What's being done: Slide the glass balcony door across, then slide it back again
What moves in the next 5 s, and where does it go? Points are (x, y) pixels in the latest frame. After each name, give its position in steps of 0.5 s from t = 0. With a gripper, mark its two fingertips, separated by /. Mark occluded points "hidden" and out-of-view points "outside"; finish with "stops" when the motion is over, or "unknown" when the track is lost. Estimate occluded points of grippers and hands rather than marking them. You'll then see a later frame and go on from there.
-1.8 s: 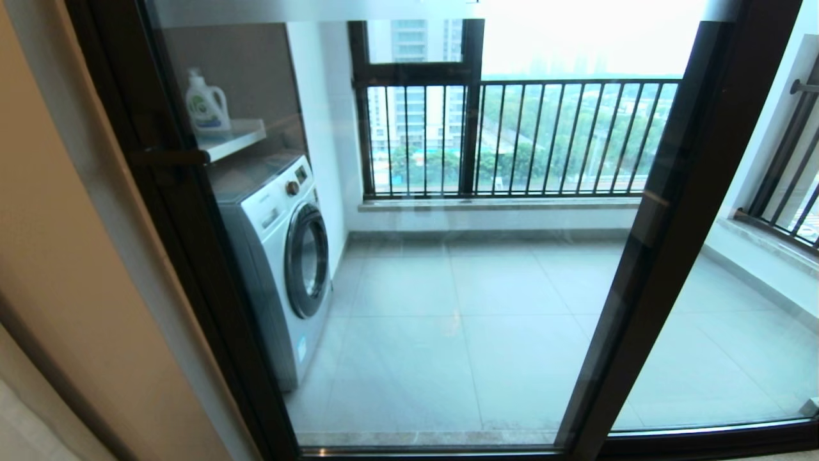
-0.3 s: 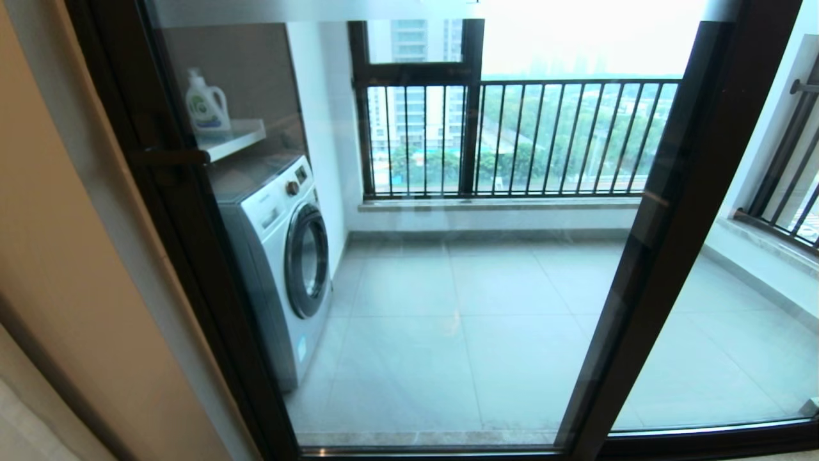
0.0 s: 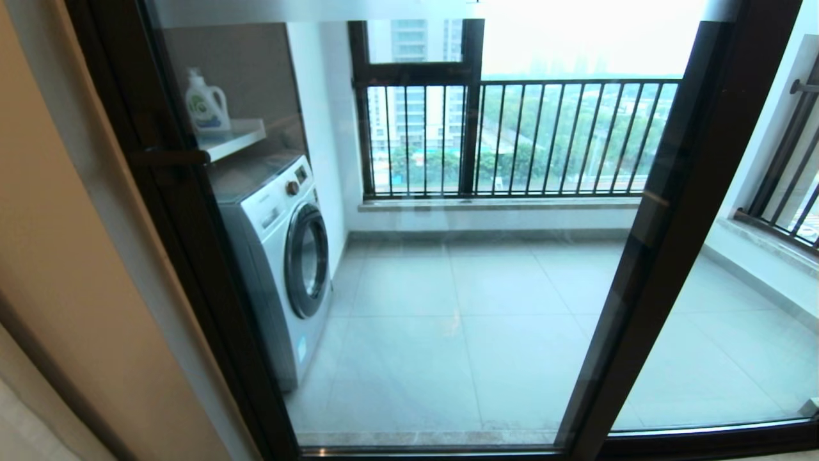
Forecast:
robot's left gripper: outside (25, 210)/(29, 210) (148, 81)/(151, 81) (183, 109)/(185, 109) (194, 131)/(196, 131) (189, 146)/(191, 146) (193, 174)/(195, 174) (192, 173)/(193, 173) (159, 144)/(162, 144) (166, 112)/(168, 112) (198, 144)/(200, 144)

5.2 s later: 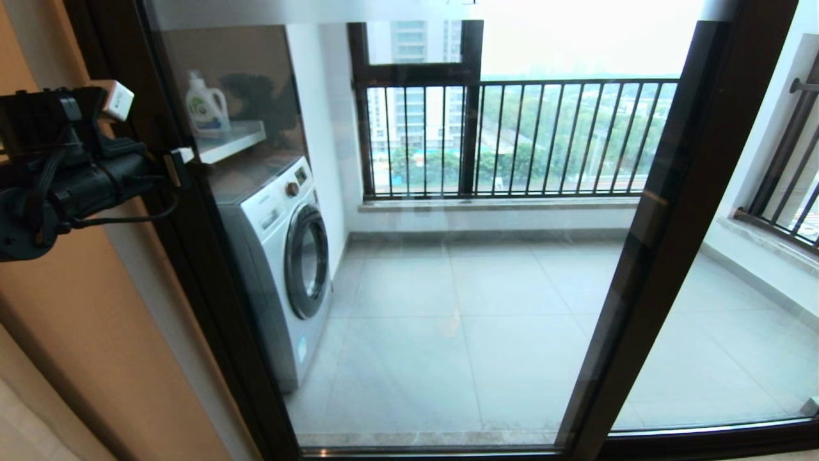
sliding glass door: (438, 215) (438, 215) (438, 215) (438, 215) (438, 215) (438, 215) (438, 215) (438, 215) (439, 215) (443, 215) (465, 215)
robot's left gripper: (198, 158)/(200, 158) (203, 180)/(205, 180) (190, 186)/(191, 186) (164, 186)/(166, 186) (165, 189)/(167, 189) (160, 188)/(162, 188) (114, 166)/(116, 165) (129, 157)/(131, 157) (156, 158)/(158, 158) (187, 151)/(189, 151) (193, 151)/(195, 151)

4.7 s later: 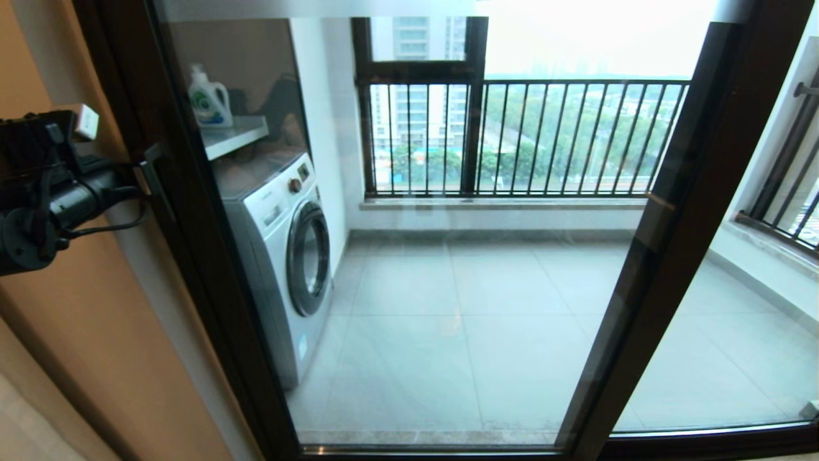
sliding glass door: (444, 215) (475, 215) (507, 215) (540, 216) (565, 219) (580, 221) (593, 222) (607, 224) (615, 226) (624, 227) (630, 228)
robot's left gripper: (187, 151)/(188, 151) (200, 150)/(202, 150) (237, 144)/(238, 144) (271, 135)/(273, 135) (313, 133)/(314, 133) (348, 136)/(349, 136) (383, 131)/(385, 132) (413, 138)/(415, 138) (425, 134)/(427, 135) (361, 128)/(362, 129) (226, 160)/(228, 160)

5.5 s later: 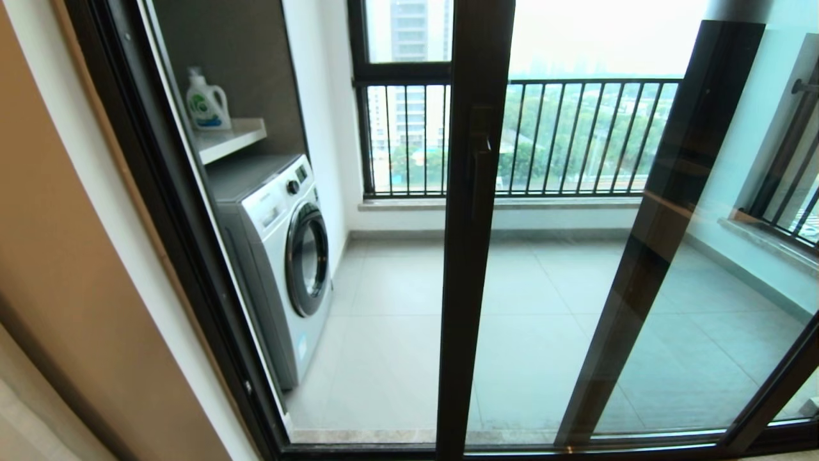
robot's right gripper: outside outside outside outside outside outside outside outside outside (693, 190)/(695, 189) (514, 158)/(516, 157)

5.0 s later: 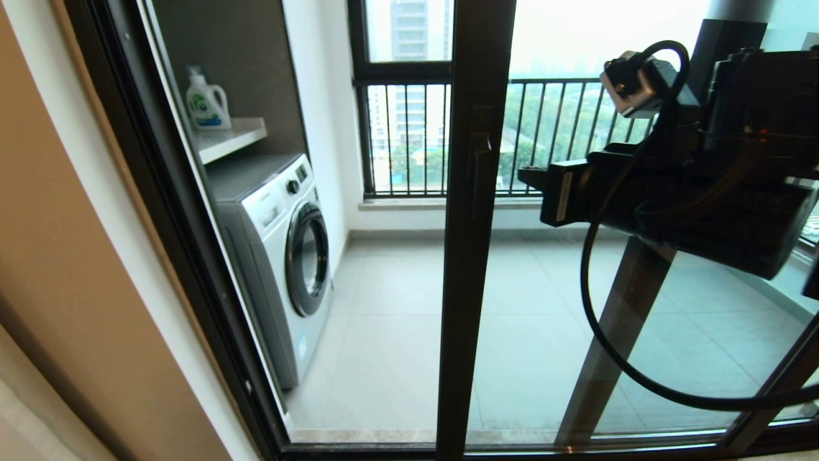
sliding glass door: (630, 228) (630, 228) (630, 228) (631, 228) (635, 230) (646, 232) (662, 236) (670, 238) stops
robot's right gripper: (514, 158)/(516, 157) (461, 151)/(463, 151) (437, 146)/(439, 146) (449, 150)/(451, 150) (470, 150)/(471, 150) (489, 150)/(490, 150) (514, 154)/(515, 154) (519, 141)/(521, 141) (512, 143)/(514, 143) (531, 143)/(532, 144) (549, 145)/(551, 145)

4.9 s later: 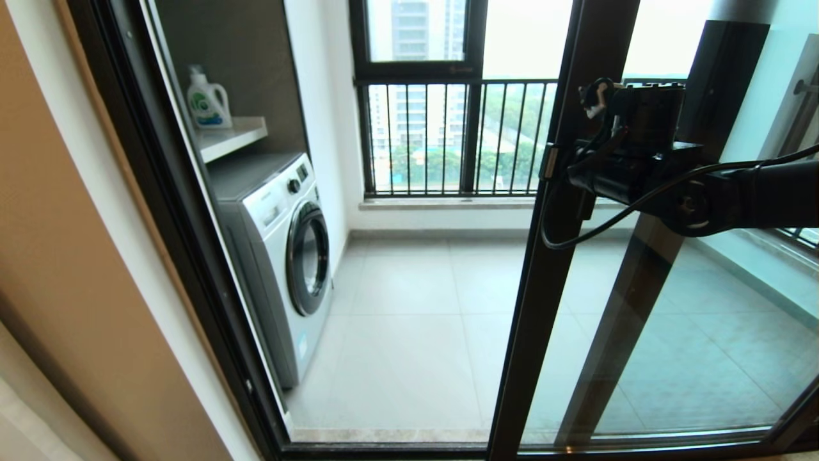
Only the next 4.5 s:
sliding glass door: (674, 239) (681, 241) (689, 244) (699, 248) (706, 251) (713, 254) (720, 257) (724, 259) stops
robot's right gripper: (546, 144)/(547, 145) (570, 147)/(572, 147) (585, 152)/(587, 152) (617, 149)/(619, 149) (639, 144)/(641, 144) (661, 147)/(663, 147) (677, 152)/(679, 152) (689, 151)/(691, 151) (702, 153)/(704, 154) (717, 159)/(719, 159)

